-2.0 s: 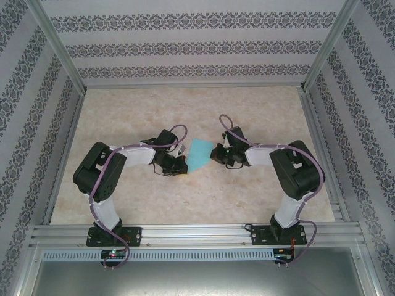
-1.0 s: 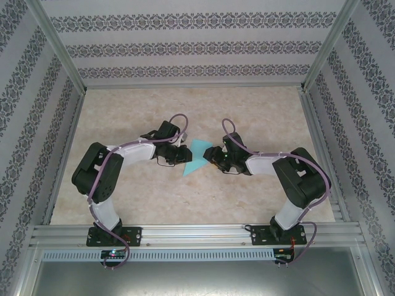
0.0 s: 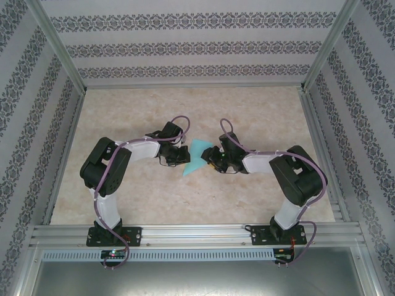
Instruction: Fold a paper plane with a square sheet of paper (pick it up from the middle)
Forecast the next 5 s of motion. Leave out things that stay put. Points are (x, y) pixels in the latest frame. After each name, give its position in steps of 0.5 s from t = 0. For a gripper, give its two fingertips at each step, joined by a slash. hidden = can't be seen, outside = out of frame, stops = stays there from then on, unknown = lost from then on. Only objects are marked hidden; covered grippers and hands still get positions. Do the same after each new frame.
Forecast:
light blue folded paper: (199, 155) (198, 155) (197, 155) (207, 146) (210, 147) (210, 149) (210, 150) (210, 150) (210, 152) (212, 155) (213, 157)
robot's left gripper: (187, 162)/(189, 161) (187, 162)/(189, 161) (184, 160)/(191, 159) (168, 141)/(183, 137) (175, 145)/(192, 146) (186, 151)/(201, 160) (196, 154)/(204, 163) (199, 156)/(204, 161) (200, 159)/(202, 161) (205, 159)/(206, 160) (205, 164)/(206, 165)
robot's right gripper: (203, 158)/(208, 163) (199, 155)/(203, 159) (199, 158)/(199, 159) (207, 144)/(207, 144) (211, 147)/(211, 147) (211, 151)/(211, 151) (210, 151)/(211, 152) (210, 152)/(212, 154) (208, 148)/(212, 154) (214, 139)/(222, 149) (218, 146)/(224, 153)

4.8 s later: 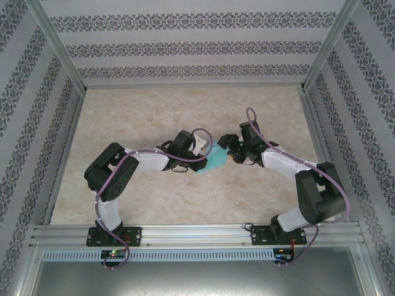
robot's left gripper: (205, 162)/(207, 163) (205, 164)/(206, 164) (204, 165)/(205, 166) (202, 166)/(204, 166) (203, 164)/(204, 164) (203, 164)/(204, 164) (203, 164)/(204, 164) (196, 160)/(202, 159) (201, 160)/(204, 159) (204, 162)/(205, 162) (202, 163)/(204, 163)
robot's right gripper: (219, 144)/(227, 153) (213, 151)/(219, 156) (215, 148)/(220, 153) (212, 152)/(216, 156) (209, 148)/(217, 157) (211, 149)/(217, 156) (209, 153)/(214, 158) stops

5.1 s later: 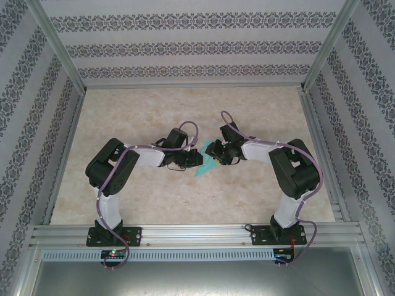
robot's right gripper: (208, 154)/(214, 159) (210, 156)/(214, 159) (209, 157)/(215, 160) (209, 157)/(215, 161) (210, 157)/(215, 161) (210, 157)/(215, 161) (210, 157)/(215, 161) (210, 157)/(215, 161) (213, 152)/(219, 156) (208, 157)/(208, 157) (206, 158)/(206, 158)

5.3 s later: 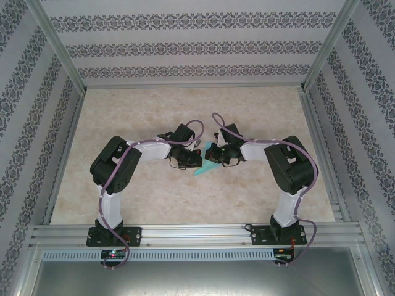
robot's right gripper: (206, 158)/(206, 158) (207, 157)/(207, 157) (201, 159)/(201, 159) (201, 159)/(201, 159) (204, 157)/(204, 157) (204, 159)/(204, 159) (213, 145)/(213, 145) (203, 157)/(203, 157) (224, 143)/(224, 143) (206, 154)/(206, 154) (221, 142)/(221, 142)

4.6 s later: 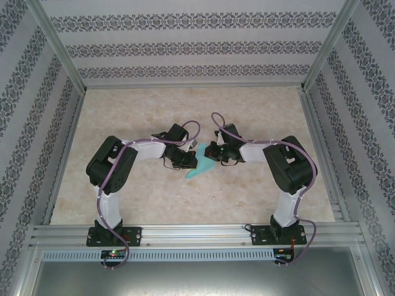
robot's left gripper: (196, 168)/(196, 168) (196, 168)/(196, 168) (197, 167)/(197, 167) (196, 167)/(197, 166) (196, 171)/(197, 171) (194, 174)/(196, 173) (190, 177)/(191, 177) (187, 179)/(187, 179) (192, 173)/(192, 173) stops
robot's right gripper: (206, 154)/(206, 154) (221, 142)/(221, 142) (199, 155)/(199, 155) (199, 157)/(199, 157) (199, 157)/(199, 157) (199, 157)/(199, 157) (200, 158)/(200, 158) (199, 158)/(199, 158) (199, 158)/(199, 158) (199, 159)/(199, 159) (195, 167)/(195, 167)

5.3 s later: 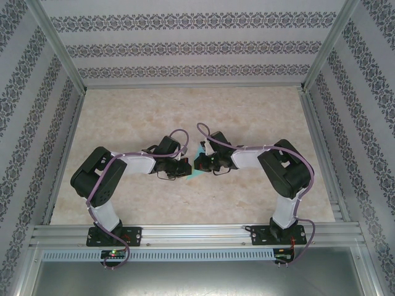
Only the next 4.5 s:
robot's left gripper: (191, 174)/(191, 174) (191, 174)/(191, 174) (191, 174)/(191, 174) (191, 174)/(191, 174) (194, 170)/(195, 170) (188, 183)/(189, 183) (181, 170)/(189, 170) (165, 156)/(184, 153) (157, 153)/(176, 149) (159, 155)/(178, 151)
robot's right gripper: (195, 167)/(195, 167) (214, 149)/(214, 149) (206, 154)/(206, 154) (198, 160)/(198, 160) (199, 160)/(199, 160) (199, 160)/(199, 160) (199, 153)/(204, 155) (211, 147)/(219, 153) (202, 149)/(208, 154) (204, 151)/(211, 156)

